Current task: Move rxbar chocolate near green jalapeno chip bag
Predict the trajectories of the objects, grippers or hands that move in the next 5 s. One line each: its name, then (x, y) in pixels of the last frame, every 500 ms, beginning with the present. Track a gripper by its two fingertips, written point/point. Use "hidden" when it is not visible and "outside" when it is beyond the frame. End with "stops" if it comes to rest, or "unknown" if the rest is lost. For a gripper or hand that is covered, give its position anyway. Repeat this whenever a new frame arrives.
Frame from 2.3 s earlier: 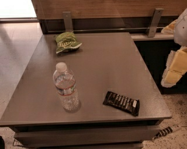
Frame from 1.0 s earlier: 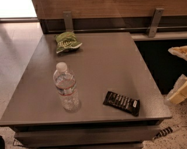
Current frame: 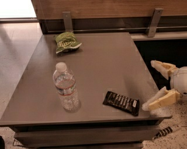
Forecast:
black rxbar chocolate bar: (122, 103) (122, 103) (122, 103) (122, 103) (122, 103) (122, 103) (121, 102) (121, 101) (121, 100) (121, 99) (127, 89)
robot gripper: (152, 63)/(144, 108) (148, 65)/(139, 110) (143, 69)/(135, 114) (139, 74)/(130, 119) (135, 79)/(126, 123) (132, 82)/(123, 123) (128, 86)/(120, 117) (124, 88)/(118, 111) (123, 90)/(118, 108) (121, 91)/(118, 105) (127, 82)/(124, 94)

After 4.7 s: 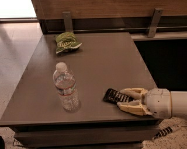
black rxbar chocolate bar: (121, 99) (130, 84) (139, 69) (141, 52) (128, 30) (116, 18) (107, 23) (103, 24) (97, 27) (98, 30) (98, 34)
robot gripper: (120, 92)/(118, 104) (130, 77)/(128, 89) (139, 62)/(137, 73) (142, 45)/(139, 56) (129, 23)/(125, 33) (117, 11)/(112, 20) (108, 17)/(103, 25) (105, 19)/(100, 26) (97, 22)/(93, 29) (99, 25)/(94, 31) (98, 29)/(93, 34)

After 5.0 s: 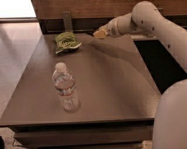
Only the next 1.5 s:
black rxbar chocolate bar: (98, 34) (92, 38) (91, 39) (90, 40)
robot gripper: (98, 29)/(93, 34) (93, 33)/(88, 38) (92, 34)/(87, 39) (91, 35)/(86, 40)

